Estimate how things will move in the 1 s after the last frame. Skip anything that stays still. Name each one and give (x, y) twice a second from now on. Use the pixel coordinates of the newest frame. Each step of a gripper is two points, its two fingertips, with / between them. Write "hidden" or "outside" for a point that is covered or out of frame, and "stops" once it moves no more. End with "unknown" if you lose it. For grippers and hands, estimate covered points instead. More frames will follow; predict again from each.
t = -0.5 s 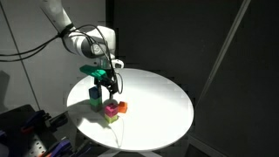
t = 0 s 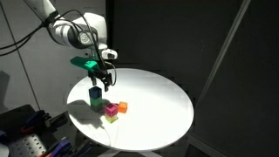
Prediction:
gripper: (106, 91)/(95, 86) (100, 88)/(90, 82) (96, 87)/(86, 81)

